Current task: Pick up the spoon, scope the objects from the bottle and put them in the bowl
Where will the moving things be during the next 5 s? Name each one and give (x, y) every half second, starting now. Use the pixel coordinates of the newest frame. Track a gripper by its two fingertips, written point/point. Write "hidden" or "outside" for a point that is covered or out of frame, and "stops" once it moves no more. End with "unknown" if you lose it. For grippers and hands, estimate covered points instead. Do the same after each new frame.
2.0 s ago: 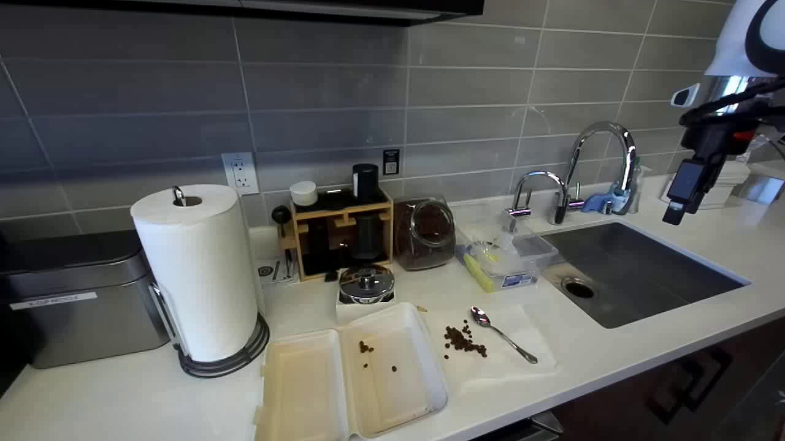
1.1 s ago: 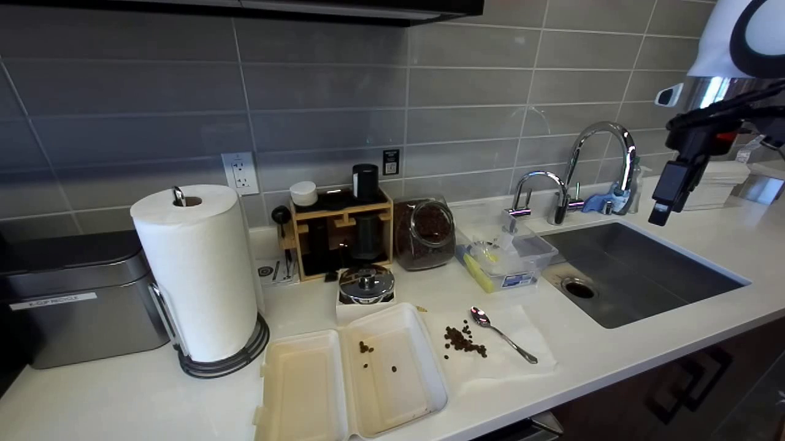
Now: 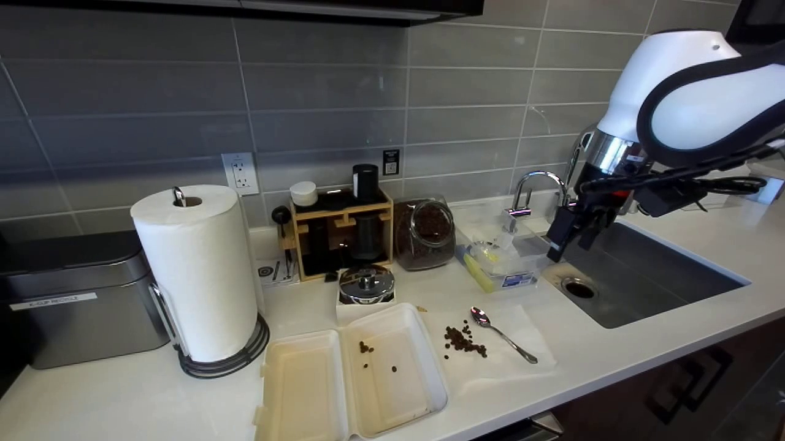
gripper: (582, 248)/(555, 259) (571, 242)/(545, 257) (535, 265)/(514, 285) (529, 294)/(507, 315) (524, 322)/(502, 343) (523, 324)/(501, 345) (525, 326)/(504, 347) (521, 329)/(505, 345) (513, 331)/(502, 342) (510, 335)/(504, 341) (510, 340)/(504, 347)

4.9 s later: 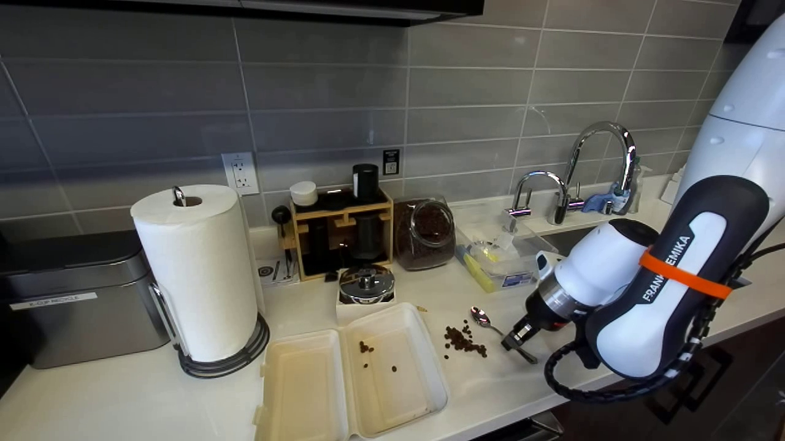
metal spoon: (502, 334) (498, 329) (494, 324) (491, 320) (491, 298) (493, 275) (489, 249) (472, 237) (461, 234) (455, 231) (448, 230)
gripper: (510, 340)/(504, 346) (508, 342)/(506, 344) (507, 337)/(504, 339) (497, 325)/(495, 328) (507, 303)/(505, 305) (503, 282)/(501, 284) (499, 250)/(497, 252) (482, 238)/(480, 240) (467, 236)/(465, 238) (462, 232)/(460, 233) (458, 233)/(456, 234)

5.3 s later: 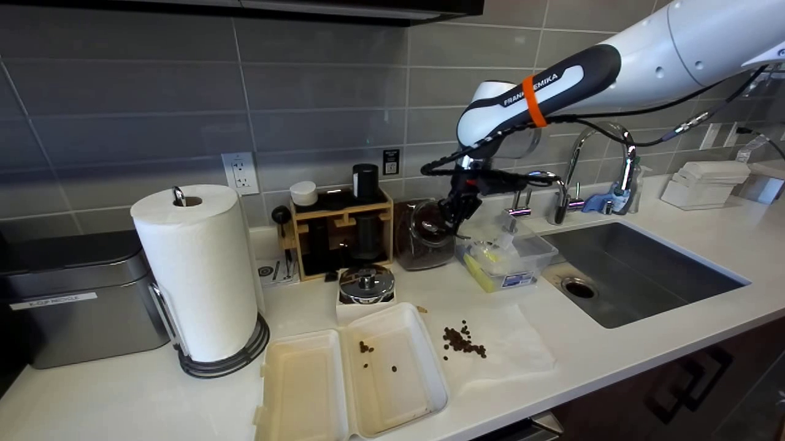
metal spoon: (444, 230) (437, 231) (435, 233) (435, 235) (432, 235) (430, 235) (432, 230) (440, 234) (453, 236) (462, 247) (449, 274)
spoonful of coffee beans: (421, 238) (421, 238) (421, 238) (421, 238) (420, 237) (418, 234) (418, 227) (424, 227) (433, 228) (439, 236) (422, 268)
gripper: (453, 233)/(451, 234) (446, 233)/(443, 233) (442, 235)/(439, 234) (444, 234)/(441, 234) (444, 233)/(441, 233) (442, 227)/(439, 228) (443, 227)/(440, 228) (447, 234)/(445, 235) (461, 236)/(458, 237) (470, 249)/(467, 251) (462, 276)/(460, 279)

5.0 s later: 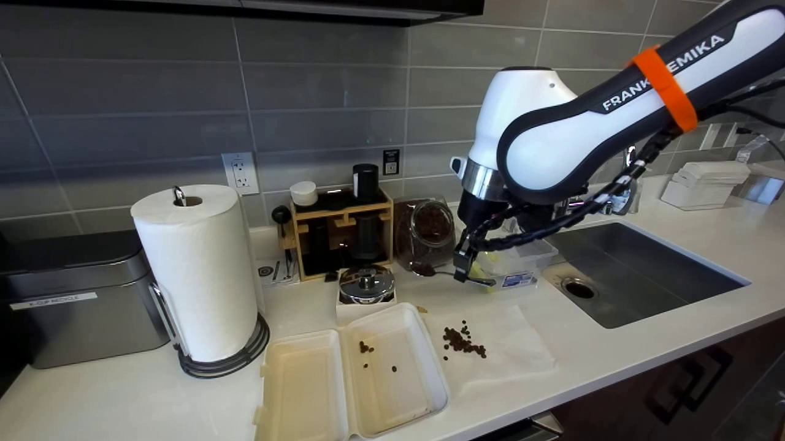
metal spoon: (449, 274) (437, 290) (436, 301) (436, 310) (435, 318) (432, 314) (428, 310) (421, 305) (423, 308) (427, 309) (430, 307)
spoonful of coffee beans: (422, 268) (408, 288) (407, 301) (407, 313) (407, 323) (404, 319) (401, 315) (392, 309) (379, 343) (372, 365) (370, 368)
gripper: (462, 276)/(460, 279) (450, 291)/(449, 294) (450, 292)/(449, 296) (449, 302)/(449, 306) (450, 315)/(451, 320) (448, 316)/(449, 321) (440, 306)/(441, 310) (429, 297)/(429, 302) (433, 304)/(433, 309) (438, 296)/(439, 301) (428, 289)/(429, 294)

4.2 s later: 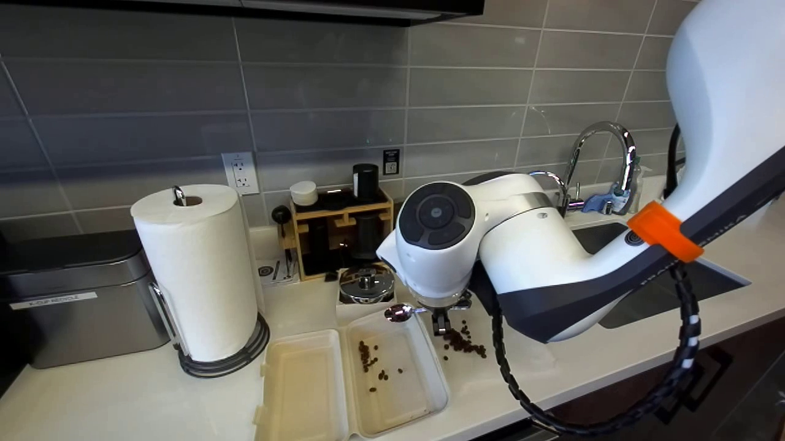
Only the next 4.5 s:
metal spoon: (426, 310) (428, 308) (431, 306) (438, 307) (461, 315) (478, 320) (480, 320) (490, 323) (495, 327) (497, 331)
gripper: (436, 303)/(437, 308) (434, 291)/(435, 296) (427, 289)/(428, 294) (447, 304)/(447, 309) (491, 322)/(490, 327) (489, 320)/(488, 325) (490, 320)/(489, 324) (499, 328)/(497, 331) (505, 332)/(502, 335) (506, 328)/(497, 340)

